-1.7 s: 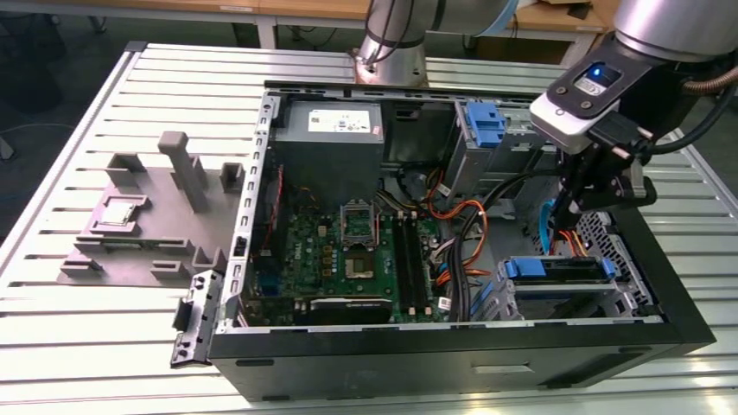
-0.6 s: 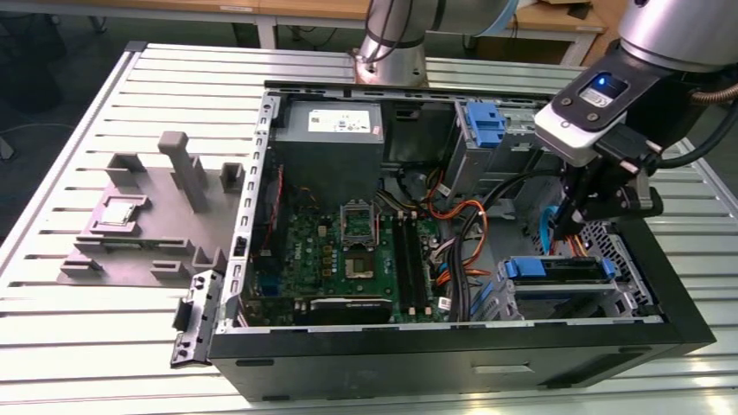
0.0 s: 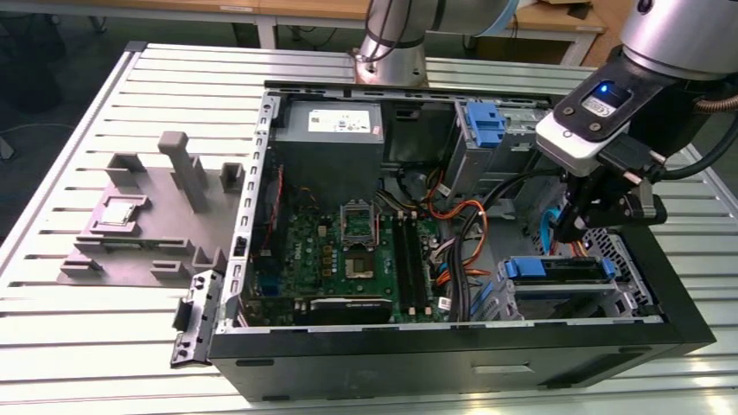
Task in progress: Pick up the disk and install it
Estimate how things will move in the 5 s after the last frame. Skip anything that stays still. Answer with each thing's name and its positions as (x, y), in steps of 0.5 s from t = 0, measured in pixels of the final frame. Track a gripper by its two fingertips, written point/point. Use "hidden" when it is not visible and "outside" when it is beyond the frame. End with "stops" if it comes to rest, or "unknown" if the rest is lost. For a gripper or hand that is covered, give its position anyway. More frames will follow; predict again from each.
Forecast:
gripper: (569, 236)/(567, 231) (569, 236)/(567, 232) (568, 236)/(566, 231) (569, 242)/(567, 237) (569, 245)/(567, 240) (568, 249)/(566, 244) (568, 252)/(566, 247) (569, 256)/(567, 250) stops

